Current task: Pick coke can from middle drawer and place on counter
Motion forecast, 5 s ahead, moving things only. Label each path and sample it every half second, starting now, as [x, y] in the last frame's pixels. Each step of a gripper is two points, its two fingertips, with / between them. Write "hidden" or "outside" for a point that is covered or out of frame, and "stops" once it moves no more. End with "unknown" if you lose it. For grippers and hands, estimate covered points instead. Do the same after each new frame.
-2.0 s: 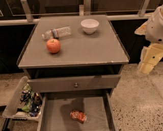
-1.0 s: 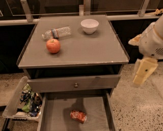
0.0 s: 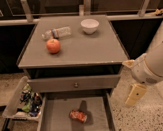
robot gripper with yellow fingers: [127, 106]/[123, 63] [116, 115]/[112, 73] [106, 123]/[104, 85] [100, 128]/[99, 93] [98, 130]/[99, 97] [97, 130]/[98, 98] [94, 130]/[97, 100] [91, 130]/[94, 102] [86, 130]/[89, 104] [83, 130]/[87, 105] [82, 129]/[87, 104]

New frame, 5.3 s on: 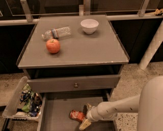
red coke can: [78, 116] [79, 116] [79, 115] [79, 115] [80, 115] [83, 112] [86, 106] [91, 98] [97, 87] [96, 85] [94, 80]
robot gripper with yellow fingers: [80, 129]/[87, 104] [80, 126]/[86, 106] [80, 121]/[84, 109] [81, 121]/[84, 109] [81, 122]/[85, 110] [84, 119]/[87, 106] [89, 113]/[92, 100] [94, 105]/[97, 92] [100, 94]/[103, 80] [99, 93]/[102, 78] [98, 88]/[100, 72]

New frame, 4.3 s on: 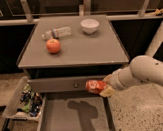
red coke can: [97, 87] [94, 81] [94, 72] [94, 63] [95, 58] [96, 50] [97, 42] [97, 38] [92, 38] [88, 40] [87, 41]
robot gripper with yellow fingers: [100, 94]/[103, 80] [98, 89]/[101, 74] [98, 81]/[100, 64] [98, 73]/[101, 55] [98, 67]/[102, 50] [98, 59]/[104, 43] [99, 50]/[105, 37] [98, 46]/[105, 34] [93, 46]/[100, 35] [89, 47]/[96, 37] [89, 48]/[96, 38]

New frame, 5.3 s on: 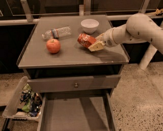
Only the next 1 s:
robot gripper with yellow fingers: [89, 48]/[96, 38] [89, 49]/[97, 36] [88, 54]/[102, 32]

